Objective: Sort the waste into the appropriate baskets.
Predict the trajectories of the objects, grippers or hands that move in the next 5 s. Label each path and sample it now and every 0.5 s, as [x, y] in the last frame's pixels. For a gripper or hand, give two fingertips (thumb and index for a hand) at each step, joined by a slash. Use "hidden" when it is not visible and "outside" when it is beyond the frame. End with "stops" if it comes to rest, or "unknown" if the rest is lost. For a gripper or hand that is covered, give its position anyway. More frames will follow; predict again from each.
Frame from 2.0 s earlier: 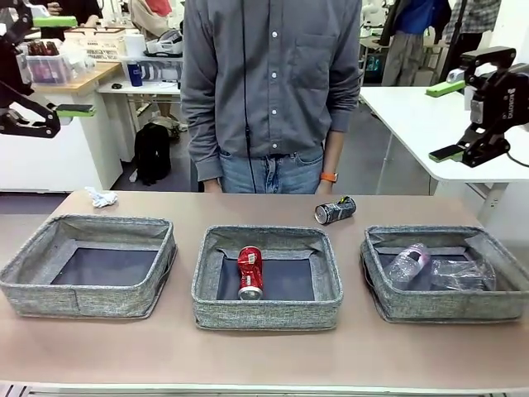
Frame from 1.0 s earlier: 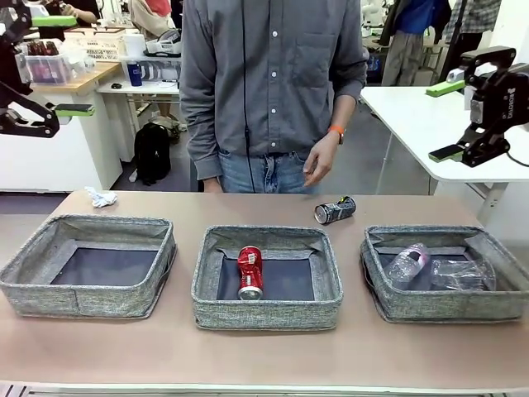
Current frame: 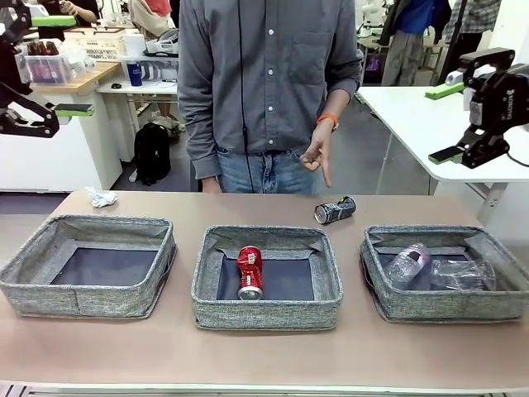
robot's right gripper: [431, 158]/[425, 100] [394, 182]/[372, 165] [397, 183]/[377, 183] [362, 149]/[351, 166] [341, 178]/[343, 196] [348, 187]/[350, 208] [341, 190]/[343, 213] [339, 198]/[341, 222] [333, 200]/[334, 223] [329, 204]/[331, 227] [329, 212]/[331, 228]

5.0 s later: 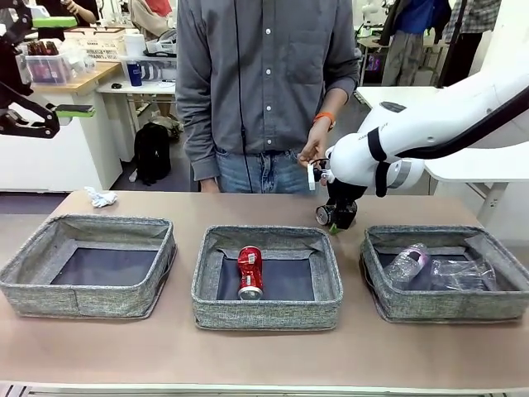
crushed black can: [336, 212] [338, 214] [340, 215] [369, 181] [390, 159] [382, 156] [359, 120] [352, 116] [344, 112] [337, 108] [330, 104]
hand on the left: [218, 201]/[212, 211] [219, 201]/[213, 211] [219, 201]/[213, 211] [215, 202]/[209, 212] [209, 205]/[204, 214] [204, 207]/[198, 217] [206, 208]/[200, 218] [208, 209]/[203, 219] [211, 209]/[205, 219] [213, 209]/[207, 219] [215, 209]/[209, 219]
hand on the right: [298, 159]/[325, 186] [298, 159]/[325, 187] [298, 160]/[324, 187] [301, 180]/[316, 197] [302, 198]/[309, 208] [299, 203]/[305, 214] [302, 204]/[307, 214] [303, 204]/[308, 215] stops
robot's right gripper: [329, 212]/[331, 228] [331, 221]/[332, 225] [332, 219]/[333, 226] [354, 190]/[353, 197] [377, 159]/[371, 169] [376, 169]/[370, 179] [347, 130]/[335, 136] [347, 130]/[335, 136] [342, 122]/[327, 126] [314, 118]/[296, 122] [301, 107]/[277, 109]

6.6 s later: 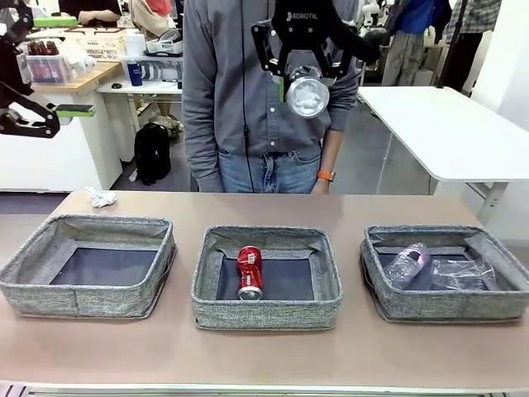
crushed black can: [307, 92] [301, 74] [295, 56] [295, 56] [295, 56] [295, 56] [295, 56] [295, 56] [287, 74] [282, 143] [293, 227]
hand on the right: [311, 206]/[316, 217] [310, 206]/[315, 217] [310, 206]/[315, 217] [308, 206]/[313, 217] [308, 203]/[312, 214] [297, 179]/[298, 188] [273, 171]/[282, 190] [267, 175]/[280, 195] stops
robot's right gripper: [318, 103]/[288, 100] [308, 81]/[277, 78] [310, 71]/[280, 69] [310, 71]/[280, 69] [310, 71]/[280, 69] [310, 71]/[280, 69] [310, 71]/[280, 69] [310, 71]/[280, 69] [305, 79]/[275, 77] [284, 165]/[259, 160] [304, 228]/[279, 222]

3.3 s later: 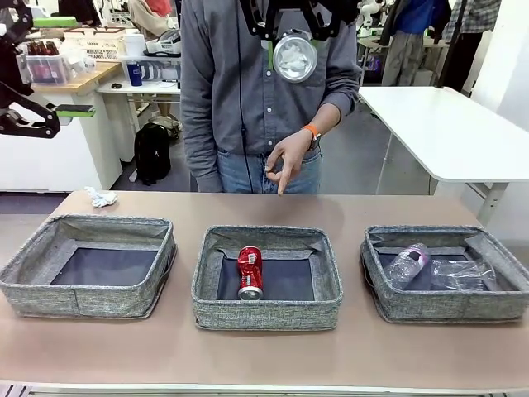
crushed black can: [295, 56] [295, 56] [276, 102] [290, 206] [295, 229] [288, 244] [283, 259] [279, 273] stops
robot's right gripper: [310, 71]/[280, 69] [310, 71]/[280, 69] [285, 115]/[258, 111] [298, 222]/[273, 216] [304, 230]/[278, 224] [296, 247]/[273, 242] [299, 246]/[268, 239] [305, 244]/[263, 235] [295, 241]/[253, 226] [291, 236]/[249, 217] [291, 236]/[249, 217]

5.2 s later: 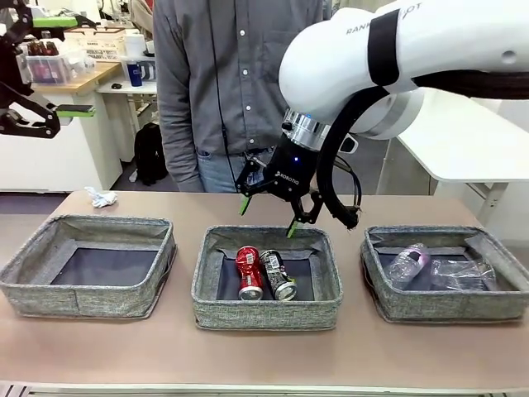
hand on the left: outside outside outside outside outside [226, 184]/[220, 189] [172, 166]/[144, 170] [155, 167]/[125, 173] stops
hand on the right: outside [302, 204]/[307, 215] [314, 205]/[318, 216] stops
robot's left gripper: [74, 20]/[93, 105] [74, 20]/[93, 105] [74, 20]/[93, 105] [74, 21]/[93, 105] [74, 21]/[93, 105] [74, 21]/[93, 105] [74, 21]/[93, 105] [74, 21]/[93, 105] [97, 84]/[91, 145] [96, 153]/[57, 162] [70, 167]/[26, 156]
robot's right gripper: [286, 234]/[245, 212] [284, 175]/[252, 133] [328, 161]/[323, 100] [322, 163]/[315, 102] stops

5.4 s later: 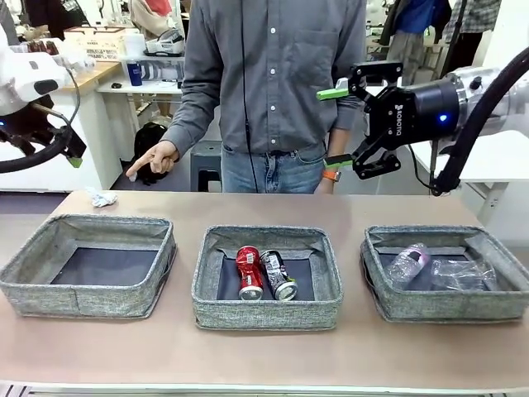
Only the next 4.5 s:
robot's left gripper: [76, 166]/[33, 155] [97, 181]/[61, 171] [114, 187]/[80, 179] [115, 196]/[81, 188] [115, 201]/[82, 194] [110, 195]/[77, 190] [111, 200]/[78, 195] [114, 196]/[81, 194] [115, 193]/[82, 192] [115, 181]/[83, 181]

